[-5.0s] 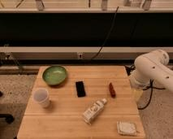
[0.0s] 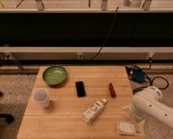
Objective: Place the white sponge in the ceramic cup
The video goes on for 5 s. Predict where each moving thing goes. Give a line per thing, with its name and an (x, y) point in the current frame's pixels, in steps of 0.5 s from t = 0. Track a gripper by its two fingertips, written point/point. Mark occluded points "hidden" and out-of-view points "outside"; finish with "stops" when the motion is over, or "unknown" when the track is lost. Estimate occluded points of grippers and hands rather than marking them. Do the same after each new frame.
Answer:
robot's right gripper: (139, 130)/(122, 111) (140, 131)/(122, 113) (140, 133)/(122, 115) (140, 134)/(122, 116) (139, 134)/(123, 118) (134, 131)/(126, 123) (132, 128)/(130, 126) (131, 127)/(129, 125) (131, 127)/(128, 125) (131, 129)/(127, 125) (129, 128)/(127, 127)

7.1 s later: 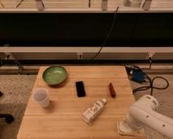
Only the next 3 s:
robot's right gripper: (139, 137)/(121, 120) (140, 137)/(122, 120) (139, 137)/(124, 122) (133, 133)/(129, 128) (132, 130)/(131, 129) (133, 127)/(132, 126) (134, 126)/(133, 125)

